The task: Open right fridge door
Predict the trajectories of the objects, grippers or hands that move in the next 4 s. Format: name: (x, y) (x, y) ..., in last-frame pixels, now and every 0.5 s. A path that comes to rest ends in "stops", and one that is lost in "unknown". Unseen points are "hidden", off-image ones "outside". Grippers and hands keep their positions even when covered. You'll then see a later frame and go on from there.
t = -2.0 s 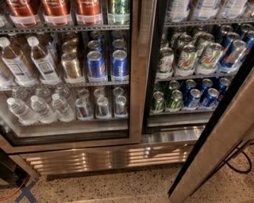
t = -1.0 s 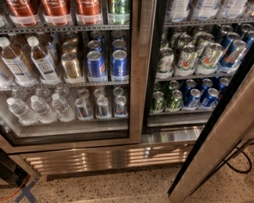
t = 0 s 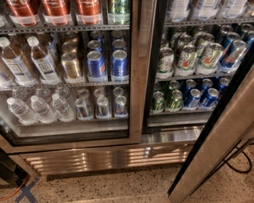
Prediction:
stainless steel framed glass fridge door: (219, 136) (219, 136) (219, 138) (220, 141) (222, 147) (222, 147) (224, 156) (229, 167) (240, 176)

